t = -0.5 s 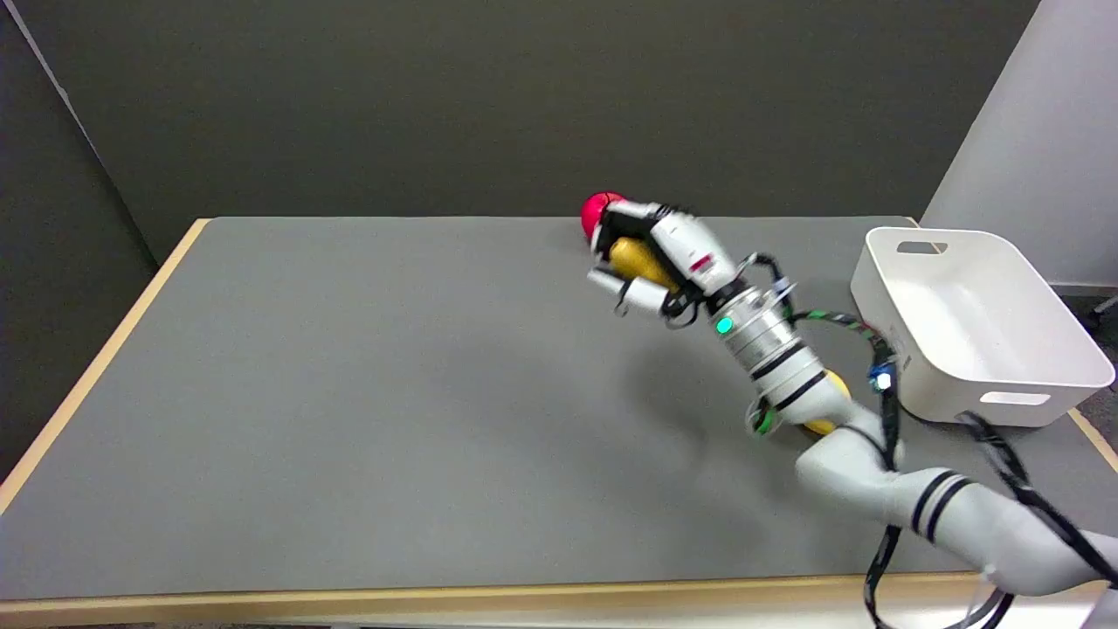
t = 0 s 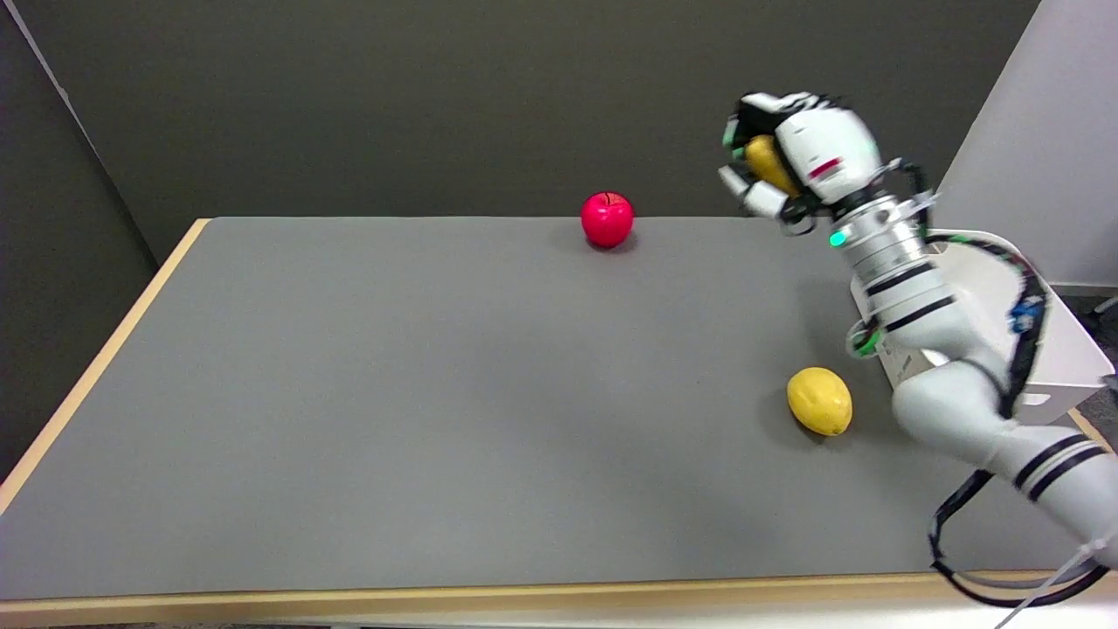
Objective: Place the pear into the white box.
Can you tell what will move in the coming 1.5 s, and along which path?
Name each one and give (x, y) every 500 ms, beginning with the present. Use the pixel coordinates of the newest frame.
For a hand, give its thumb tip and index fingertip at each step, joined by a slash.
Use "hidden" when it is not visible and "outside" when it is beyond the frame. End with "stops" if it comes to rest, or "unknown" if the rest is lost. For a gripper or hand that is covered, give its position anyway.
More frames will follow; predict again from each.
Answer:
yellow pear: (777, 166) (915, 164) (985, 255) (989, 297)
white five-fingered robot hand: (721, 171)/(732, 149) (865, 168)/(877, 147) (940, 252)/(950, 234) (922, 274)/(938, 243)

